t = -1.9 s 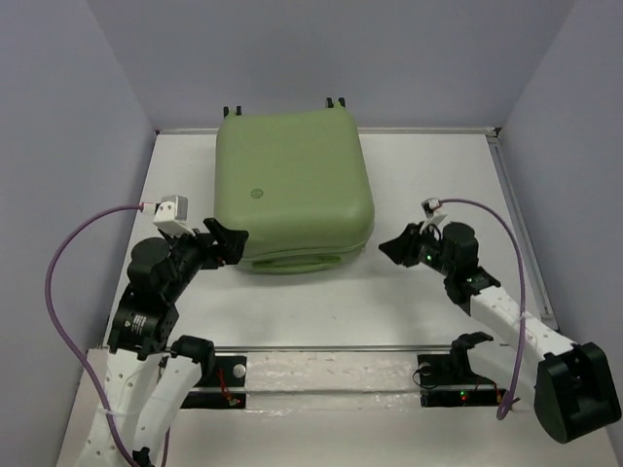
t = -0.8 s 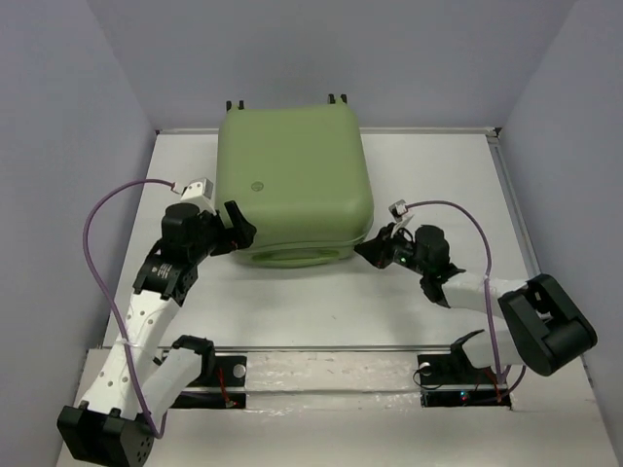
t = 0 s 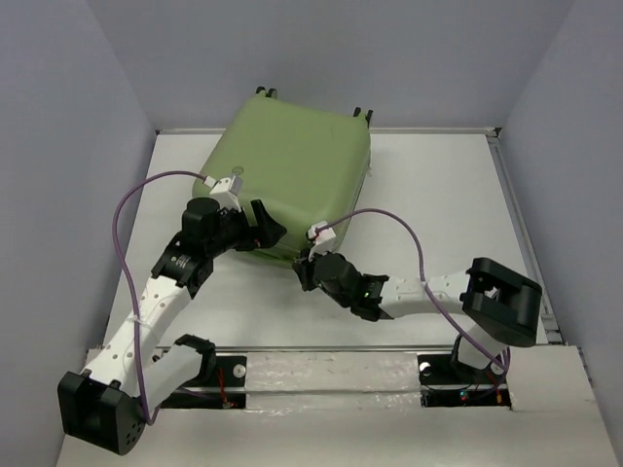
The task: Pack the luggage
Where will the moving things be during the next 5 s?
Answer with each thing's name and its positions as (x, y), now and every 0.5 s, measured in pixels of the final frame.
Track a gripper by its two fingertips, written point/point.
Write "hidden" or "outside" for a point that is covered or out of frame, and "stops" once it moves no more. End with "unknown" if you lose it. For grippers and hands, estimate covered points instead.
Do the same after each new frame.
green hard-shell suitcase: (287, 180) (288, 181) (295, 181) (310, 179) (321, 178) (321, 180) (316, 181) (315, 182) (318, 180) (326, 178) (326, 178)
robot's left gripper: (257, 229)/(285, 228) (240, 249)/(263, 243) (258, 275)/(280, 262) (278, 273)/(301, 261) (291, 263)/(310, 249) (317, 262)/(320, 259) (313, 266)/(321, 260) (295, 262)/(306, 252) (303, 252)/(308, 245) (315, 252)/(319, 246) (314, 252)/(319, 247)
robot's right gripper: (293, 264)/(294, 264) (312, 258)/(313, 258) (328, 251)/(328, 251) (380, 237)/(380, 237) (369, 249)/(369, 249) (357, 255)/(358, 255) (342, 262)/(342, 262) (344, 262)/(345, 262) (344, 261)/(345, 261) (293, 287)/(293, 286) (332, 267)/(343, 264)

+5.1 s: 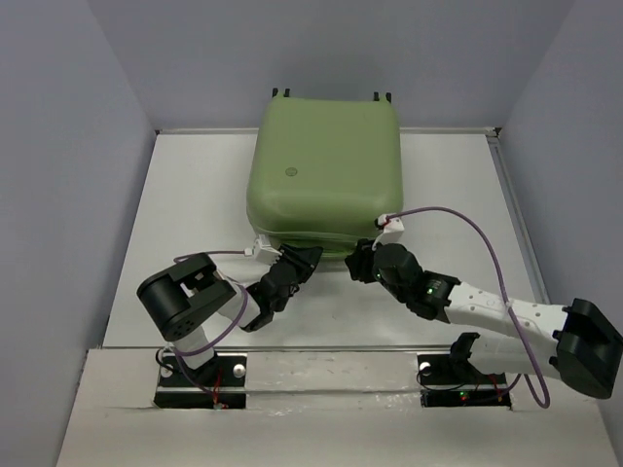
green hard-shell suitcase: (326, 178) (326, 178) (327, 179) (329, 181) (332, 183) (333, 183) (333, 183) (333, 183) (337, 183) (336, 187) (329, 191)
robot's left gripper: (314, 253)/(319, 247) (315, 254)/(321, 248) (317, 255)/(322, 249) (319, 255)/(325, 250) (320, 261)/(331, 253) (301, 274)/(323, 269) (221, 165)/(246, 144) (232, 196)/(252, 175) (244, 227)/(265, 207) (300, 270)/(328, 263) (300, 264)/(327, 260)
robot's right gripper: (345, 257)/(358, 255) (352, 249)/(365, 248) (361, 245)/(361, 245) (324, 256)/(325, 256) (315, 268)/(331, 259) (350, 256)/(351, 255) (430, 183)/(431, 183) (411, 183)/(421, 186) (405, 152)/(415, 156) (356, 118)/(370, 120) (351, 117)/(369, 120)

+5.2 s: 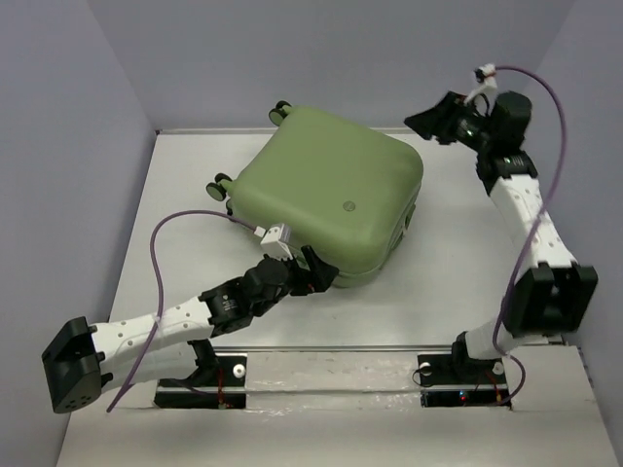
green hard-shell suitcase: (326, 193) (326, 193) (326, 193) (322, 187) (321, 186) (320, 183) (315, 175) stops
robot's left gripper: (308, 270)/(336, 268) (339, 286)/(368, 293) (348, 285)/(379, 292) (312, 268)/(342, 268) (311, 267)/(340, 265) (314, 259)/(345, 260) (317, 248)/(348, 248) (319, 240)/(350, 239) (297, 220)/(327, 215) (204, 185)/(223, 162) (215, 173)/(229, 149)
robot's right gripper: (401, 119)/(413, 121) (411, 228)/(421, 230) (400, 227)/(410, 227) (390, 224)/(398, 221) (386, 225)/(390, 223) (381, 227)/(381, 227) (352, 267)/(352, 267) (357, 288)/(357, 288) (344, 292)/(345, 292) (349, 280)/(349, 279) (350, 288)/(350, 288)

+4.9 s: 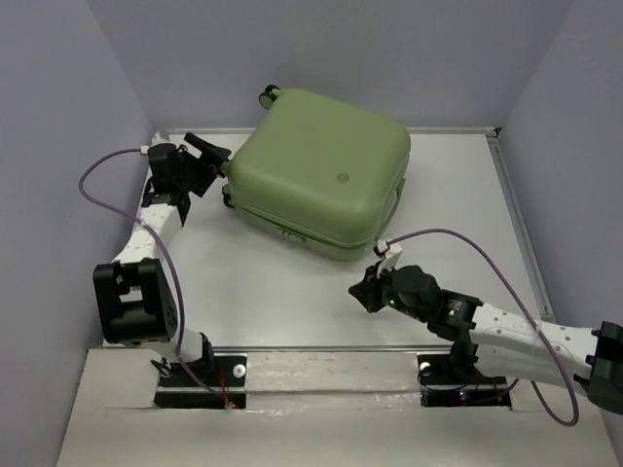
green hard-shell suitcase: (316, 172) (316, 172) (316, 173) (316, 174) (316, 174) (316, 176) (315, 185) (323, 183) (344, 186) (339, 189) (351, 182)
robot's left gripper: (214, 174)/(229, 151) (217, 165)/(226, 141) (219, 161)/(222, 145) (218, 163)/(221, 147) (218, 163)/(221, 148) (218, 165)/(221, 149) (204, 179)/(207, 164) (229, 202)/(233, 189) (257, 215)/(262, 204) (257, 225)/(266, 214) (283, 230)/(295, 222)
robot's right gripper: (349, 286)/(350, 286) (350, 288)/(350, 288) (351, 284)/(357, 281) (373, 246)/(385, 244) (357, 252)/(367, 247) (359, 250)/(360, 250) (334, 270)/(335, 270) (364, 254)/(365, 254) (344, 253)/(344, 253) (325, 264)/(325, 264) (308, 271)/(309, 271)

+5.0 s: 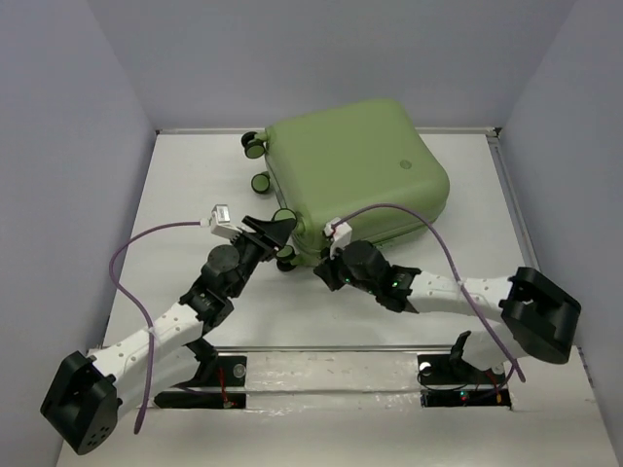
green hard-shell suitcase: (350, 182) (358, 183) (359, 183) (343, 181) (333, 179) (326, 177) (326, 177) (326, 177) (328, 176) (332, 177) (335, 173)
robot's left gripper: (283, 229)/(294, 221) (297, 236)/(308, 231) (302, 239)/(316, 238) (326, 267)/(340, 271) (339, 277)/(341, 278) (289, 249)/(317, 252) (311, 243)/(339, 251) (322, 246)/(338, 251) (326, 246)/(342, 251) (343, 249)/(357, 251) (364, 245)/(378, 243)
robot's right gripper: (313, 271)/(314, 271) (308, 289)/(330, 273) (393, 222)/(422, 229) (399, 175)/(422, 185) (382, 186)/(405, 188) (360, 252)/(378, 246) (348, 265)/(361, 260) (343, 255)/(353, 251) (343, 255)/(346, 254) (350, 258)/(350, 258) (327, 259)/(328, 258)

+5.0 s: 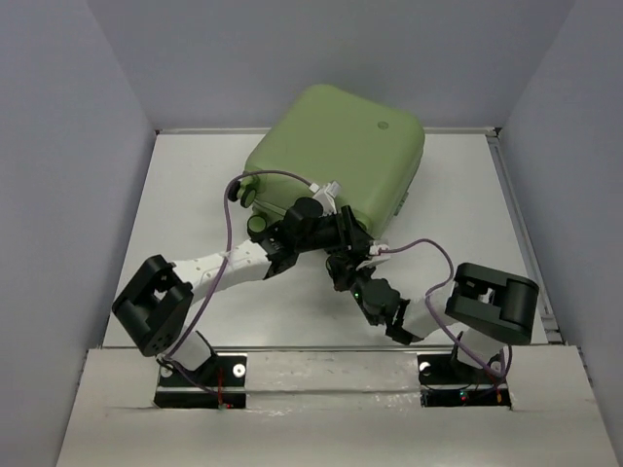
green hard-shell suitcase: (335, 173) (336, 170) (336, 170) (336, 170) (336, 170) (344, 173) (345, 182) (345, 185) (352, 183) (360, 187) (311, 178)
robot's left gripper: (364, 245)/(378, 243) (284, 201)/(314, 200) (224, 210)/(257, 208) (226, 197)/(259, 200) (233, 190)/(259, 193) (248, 204)/(270, 206) (274, 239)/(292, 240) (281, 247)/(296, 244) (288, 238)/(300, 233) (297, 245)/(308, 240) (271, 245)/(280, 239)
robot's right gripper: (327, 258)/(328, 258) (344, 267)/(344, 267) (341, 280)/(342, 280) (336, 290)/(336, 289) (334, 289)/(335, 289) (343, 267)/(347, 265) (358, 235)/(371, 232) (341, 276)/(353, 264) (356, 269)/(368, 265) (359, 267)/(373, 263) (339, 234)/(349, 228)

